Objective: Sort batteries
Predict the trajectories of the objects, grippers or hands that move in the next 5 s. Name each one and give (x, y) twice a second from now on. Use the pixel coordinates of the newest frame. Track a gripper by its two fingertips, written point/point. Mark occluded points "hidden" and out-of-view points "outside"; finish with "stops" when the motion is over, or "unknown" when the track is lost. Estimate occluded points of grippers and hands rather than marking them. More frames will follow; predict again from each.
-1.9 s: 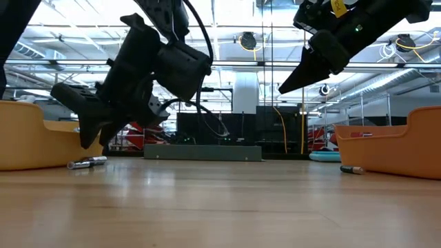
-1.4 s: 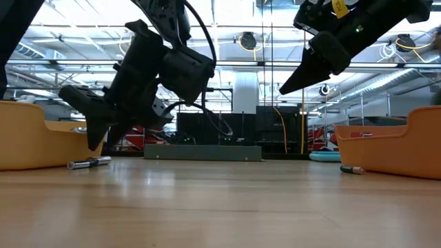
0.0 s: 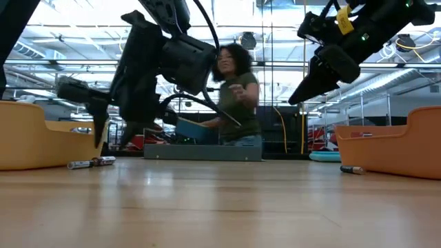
silver and black battery: (104, 161) (102, 160) (100, 160) (98, 160) (97, 160) (96, 160) (94, 161) (104, 153) (76, 130) (59, 123) hidden
robot's left gripper: (119, 150)/(96, 147) (100, 149)/(88, 148) (109, 155)/(105, 155) (98, 157)/(95, 158) (100, 146)/(82, 147) (104, 154)/(81, 153) (113, 165)/(89, 164) (105, 160)/(100, 160) (92, 110)/(89, 110) (46, 130)/(45, 130) (88, 108)/(91, 108)
robot's right gripper: (289, 103)/(289, 101) (287, 105)/(288, 103) (287, 105)/(288, 103) (290, 104)/(290, 102) (287, 101)/(288, 100) (287, 101)/(287, 100) (287, 101)/(287, 100) (286, 100)/(287, 99) (277, 92)/(278, 92) (273, 84)/(273, 86) (273, 84)/(273, 85)

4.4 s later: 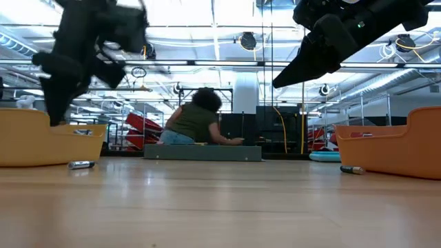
silver and black battery: (81, 165) (81, 165) (81, 165) (81, 165) (83, 165) (85, 165) (86, 156) (83, 139) (71, 124) (61, 123) hidden
robot's left gripper: (56, 124)/(55, 124) (68, 117)/(69, 119) (92, 126)/(92, 125) (86, 144)/(89, 146) (73, 159)/(75, 162) (78, 161)/(79, 165) (71, 174)/(71, 174) (82, 146)/(81, 146) (73, 112)/(73, 112) (55, 127)/(55, 127) (47, 140)/(47, 140)

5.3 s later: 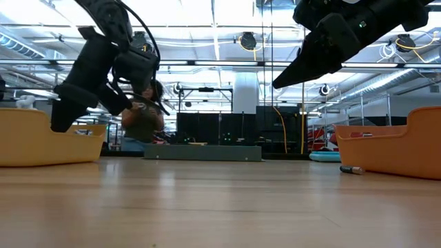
yellow plastic basket: (46, 139) (49, 139) (61, 140) (70, 141) stops
robot's left gripper: (53, 141)/(53, 141) (69, 145)/(69, 145) (95, 149)/(95, 149) (99, 150)/(100, 149) (81, 149)/(82, 148) (112, 117)/(110, 117) (196, 69)/(200, 69) (209, 71)/(212, 69) (206, 63)/(210, 58) (203, 62)/(205, 57) (200, 66)/(202, 62)
robot's right gripper: (273, 85)/(273, 86) (273, 85)/(273, 86) (273, 85)/(273, 86) (273, 85)/(273, 86) (273, 84)/(273, 86) (271, 92)/(271, 93) (272, 92)/(272, 93) (279, 87)/(278, 88) (327, 142)/(324, 139) (368, 161)/(358, 157) (362, 161)/(355, 158)

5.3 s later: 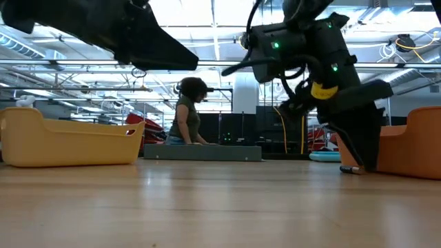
black and copper battery: (352, 169) (348, 169) (343, 170) (331, 169) hidden hidden hidden hidden hidden hidden hidden
robot's left gripper: (197, 65)/(198, 60) (196, 61)/(197, 56) (198, 59)/(199, 54) (198, 58)/(199, 54) (195, 48)/(195, 44) (192, 48)/(193, 44) (181, 67)/(184, 65) (186, 54)/(190, 56) (187, 75)/(192, 75) (166, 78)/(170, 76) (142, 77)/(143, 74)
robot's right gripper: (373, 167)/(365, 164) (365, 177)/(359, 175) (337, 176)/(334, 175) (333, 182)/(333, 182) (336, 123)/(336, 123) (401, 142)/(400, 141) (335, 119)/(334, 118) (280, 89)/(281, 88) (280, 94)/(280, 94) (305, 77)/(305, 77) (314, 63)/(314, 63)

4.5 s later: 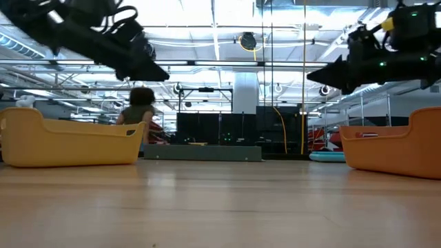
robot's left gripper: (166, 78)/(170, 76) (142, 77)/(143, 74) (130, 71)/(130, 69) (125, 85)/(124, 85) (121, 99)/(121, 99) stops
robot's right gripper: (305, 77)/(305, 77) (314, 63)/(314, 63) (326, 42)/(326, 42) (324, 89)/(324, 89) (324, 90)/(324, 90) (326, 84)/(326, 84) (334, 56)/(334, 56) stops

